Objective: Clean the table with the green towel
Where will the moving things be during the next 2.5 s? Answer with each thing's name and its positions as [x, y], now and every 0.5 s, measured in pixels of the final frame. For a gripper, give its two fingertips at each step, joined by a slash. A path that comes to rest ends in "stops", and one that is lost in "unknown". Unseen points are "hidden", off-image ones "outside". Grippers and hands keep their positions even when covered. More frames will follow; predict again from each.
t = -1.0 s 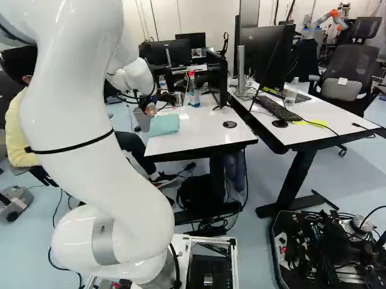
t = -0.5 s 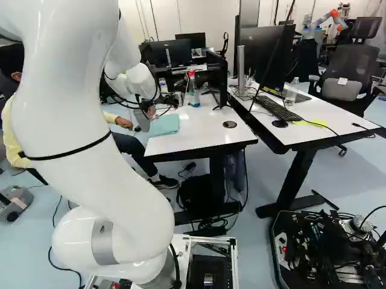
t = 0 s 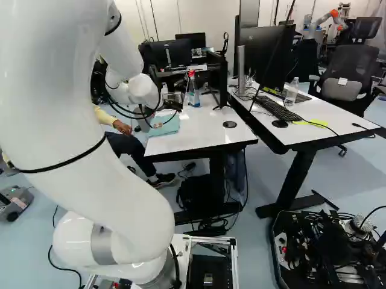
robot's right gripper: [158, 115]/[181, 112] [162, 120]/[186, 118] [165, 125]/[190, 124] [166, 130]/[192, 129] [167, 132]/[193, 132] [167, 132]/[193, 132]

